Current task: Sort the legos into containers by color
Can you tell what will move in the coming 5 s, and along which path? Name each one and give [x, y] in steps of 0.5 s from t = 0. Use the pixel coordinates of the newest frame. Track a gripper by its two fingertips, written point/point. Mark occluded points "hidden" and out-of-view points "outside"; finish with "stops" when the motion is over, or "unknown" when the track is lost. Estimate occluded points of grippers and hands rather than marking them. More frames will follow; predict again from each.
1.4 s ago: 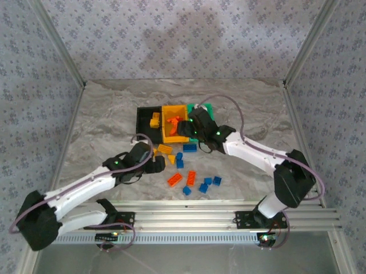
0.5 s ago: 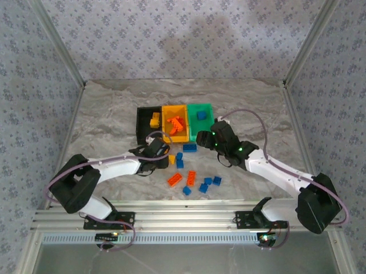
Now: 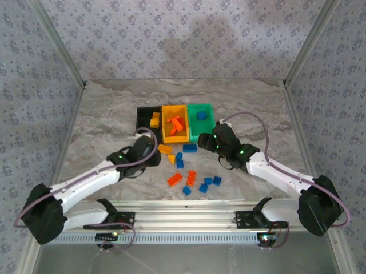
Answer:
small blue brick: [208, 181] [208, 181] [208, 181] [208, 181] hidden hidden hidden hidden hidden [197, 122] [197, 122]
robot's left gripper: [151, 155]/[157, 154] [149, 121]/[155, 120] [145, 118]/[160, 114] [155, 139]/[175, 138] [144, 158]/[162, 156] [142, 160]/[161, 157] [141, 160]/[160, 157] [140, 160]/[158, 156] [140, 162]/[158, 159] [141, 164]/[159, 161] [141, 166]/[159, 163]
robot's right gripper: [202, 138]/[216, 141] [204, 140]/[217, 144] [205, 144]/[219, 148] [209, 168]/[223, 171] [202, 176]/[213, 176] [204, 178]/[213, 177] [205, 178]/[211, 177] [205, 133]/[211, 134] [199, 116]/[209, 118] [203, 129]/[217, 133] [211, 171]/[225, 174]

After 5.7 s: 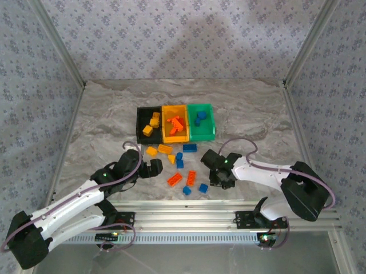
long orange brick: [174, 180] [174, 180] [174, 180] hidden hidden hidden hidden hidden hidden [180, 132] hidden
robot's left gripper: [141, 166]/[159, 163] [141, 167]/[159, 164] [139, 169]/[158, 166] [147, 168]/[165, 167] [166, 172]/[181, 179] [168, 177]/[178, 183] [170, 174]/[176, 177] [167, 126]/[174, 127] [175, 109]/[182, 109] [174, 112]/[189, 111] [159, 148]/[177, 149]
robot's right gripper: [215, 182]/[222, 183] [202, 137]/[209, 139] [197, 118]/[207, 120] [196, 124]/[210, 127] [205, 137]/[219, 141] [209, 136]/[223, 140] [212, 136]/[225, 141] [215, 138]/[228, 143] [216, 139]/[229, 145] [213, 147]/[227, 152] [199, 172]/[213, 173]

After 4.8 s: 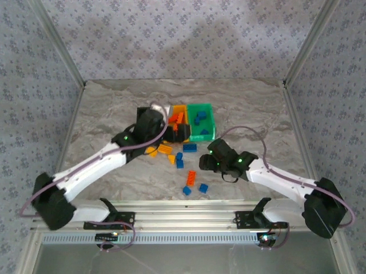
blue square brick: [204, 188] hidden hidden hidden hidden [202, 126] hidden hidden [202, 126] stops
robot's left gripper: [169, 127]/[188, 128] [146, 162]/[164, 161] [142, 164]/[161, 161] [141, 164]/[160, 161] [140, 164]/[159, 161] [141, 166]/[159, 163] [164, 171]/[182, 175] [180, 184]/[193, 192] [182, 188]/[189, 193] [183, 183]/[188, 186] [190, 134]/[196, 135]
robot's right gripper: [203, 163]/[218, 165] [198, 181]/[212, 180] [199, 188]/[211, 185] [202, 185]/[209, 183] [201, 130]/[209, 131] [197, 116]/[209, 118] [201, 124]/[215, 127] [210, 134]/[224, 137] [213, 134]/[227, 138] [215, 136]/[228, 141] [219, 144]/[233, 149]

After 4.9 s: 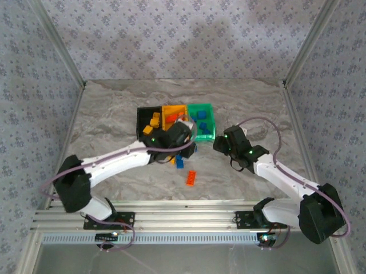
long orange brick: [191, 178] [191, 178] [191, 178] [192, 178] [194, 179] [196, 180] hidden [171, 124] stops
robot's left gripper: [185, 145]/[191, 147] [196, 118]/[202, 119] [191, 117]/[206, 119] [158, 144]/[177, 145] [136, 161]/[155, 158] [134, 163]/[154, 160] [133, 163]/[152, 160] [132, 164]/[151, 160] [133, 164]/[153, 160] [140, 155]/[155, 154] [143, 149]/[158, 148]
robot's right gripper: [218, 142]/[232, 147] [220, 144]/[234, 149] [216, 147]/[231, 152] [193, 160]/[209, 160] [187, 176]/[201, 173] [193, 175]/[200, 174] [179, 128]/[186, 128] [168, 115]/[179, 115] [171, 117]/[185, 118] [187, 138]/[200, 139] [190, 137]/[204, 137]

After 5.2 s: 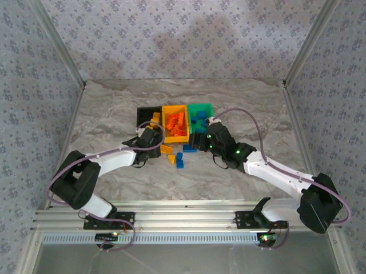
robot's left gripper: [141, 150]/[155, 149] [134, 155]/[150, 152] [138, 154]/[146, 152] [138, 148]/[145, 147] [145, 118]/[152, 116] [145, 113]/[160, 109] [149, 144]/[168, 141] [139, 161]/[157, 156] stops
robot's right gripper: [192, 137]/[206, 138] [193, 136]/[207, 137] [195, 135]/[208, 136] [197, 140]/[210, 141] [200, 139]/[213, 141] [200, 142]/[215, 145] [190, 156]/[205, 156] [175, 163]/[188, 161] [178, 164]/[187, 162] [184, 173]/[190, 172] [190, 141]/[196, 141]

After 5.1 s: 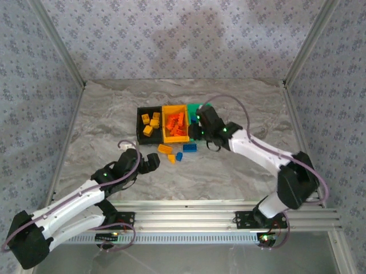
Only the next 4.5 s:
small rounded blue brick: [179, 156] [179, 156] hidden hidden hidden hidden hidden hidden hidden [204, 126]
robot's left gripper: [137, 162]/[155, 157] [137, 163]/[156, 158] [148, 159]/[165, 157] [174, 148]/[187, 153] [177, 150]/[185, 153] [177, 154]/[183, 157] [181, 151]/[185, 153] [194, 118]/[198, 119] [198, 111]/[207, 112] [182, 118]/[201, 118]
robot's right gripper: [191, 131]/[197, 132] [194, 116]/[205, 118] [195, 123]/[209, 125] [207, 141]/[221, 144] [212, 139]/[225, 143] [214, 139]/[228, 143] [217, 139]/[230, 144] [219, 144]/[232, 149] [218, 146]/[232, 151] [207, 149]/[225, 154]

